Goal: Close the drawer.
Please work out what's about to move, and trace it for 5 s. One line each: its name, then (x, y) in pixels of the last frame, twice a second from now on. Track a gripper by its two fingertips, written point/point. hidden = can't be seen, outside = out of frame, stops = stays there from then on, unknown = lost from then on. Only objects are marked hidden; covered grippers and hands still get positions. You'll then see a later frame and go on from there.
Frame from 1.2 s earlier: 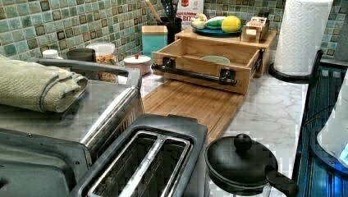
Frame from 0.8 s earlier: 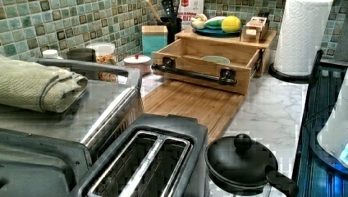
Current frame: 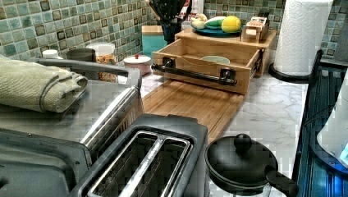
wooden drawer with black handle: (206, 65) (206, 65) (206, 65) (206, 65) (206, 65) (206, 65) (206, 65) (206, 64) (210, 61) (214, 57) (219, 53)
black robot gripper: (169, 36)/(172, 36) (162, 51)/(166, 51) (162, 61)/(165, 60) (161, 75)/(164, 75) (164, 83)/(168, 83) (170, 90)/(174, 89) (172, 91)/(176, 91) (176, 90)/(180, 90) (187, 82)/(191, 82) (194, 76)/(198, 76) (200, 70)/(204, 70)

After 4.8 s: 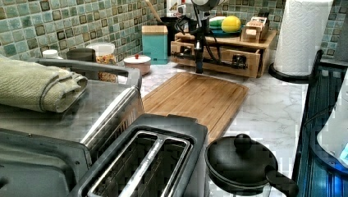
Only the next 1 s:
black robot gripper: (197, 73)/(201, 73) (203, 67)/(206, 67) (201, 66)/(205, 66)

